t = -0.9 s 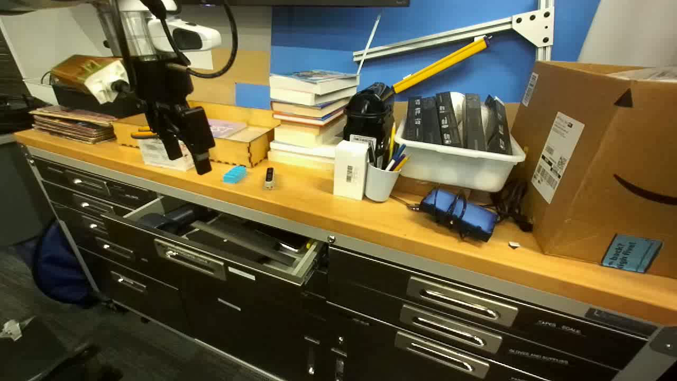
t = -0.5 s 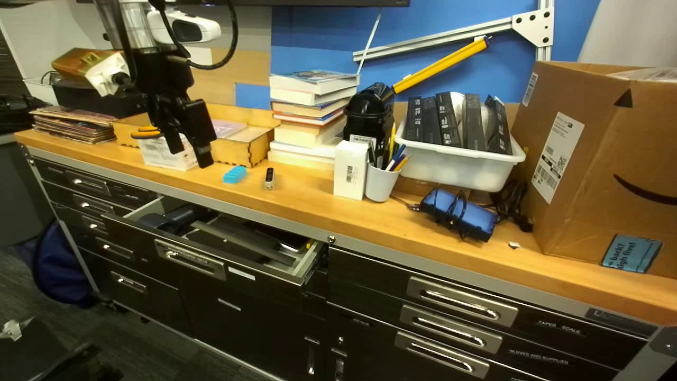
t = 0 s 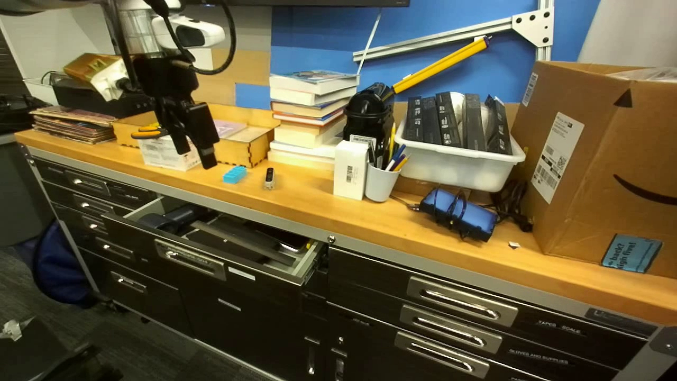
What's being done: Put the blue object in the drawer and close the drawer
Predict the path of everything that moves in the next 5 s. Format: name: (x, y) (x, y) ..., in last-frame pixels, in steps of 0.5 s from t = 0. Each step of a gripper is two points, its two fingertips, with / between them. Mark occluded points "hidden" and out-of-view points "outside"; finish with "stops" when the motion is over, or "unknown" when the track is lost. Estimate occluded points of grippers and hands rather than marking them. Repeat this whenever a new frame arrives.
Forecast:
blue toy brick: (235, 174) (235, 174) (235, 174) (235, 174) (234, 177) (233, 182) (223, 201) (214, 222) (216, 234) stops
gripper: (212, 166)/(187, 154) (238, 162)/(216, 153) (246, 172)/(222, 165) (237, 180)/(212, 173) (238, 180)/(228, 178) (238, 186)/(229, 183) (213, 211)/(203, 208) (212, 231)/(205, 226) (220, 236)/(207, 227) (213, 241)/(196, 232) (199, 268)/(178, 259)

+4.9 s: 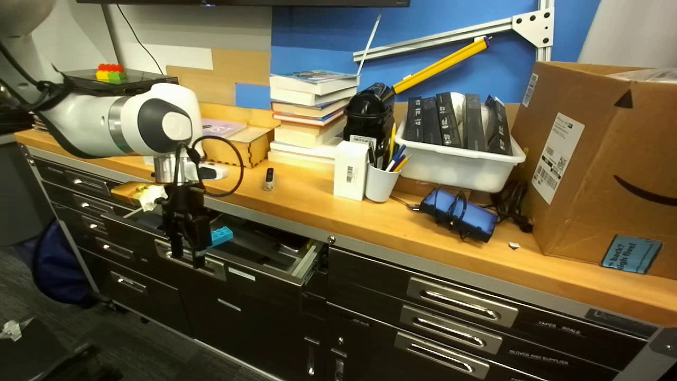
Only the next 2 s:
blue toy brick: (217, 237) (224, 232) (241, 217) hidden hidden
black drawer with metal handle: (216, 248) (222, 245) (236, 238) stops
gripper: (200, 265)/(180, 256) (208, 263)/(190, 255) (224, 245)/(212, 235) (227, 240)/(219, 229) (223, 217)/(214, 207)

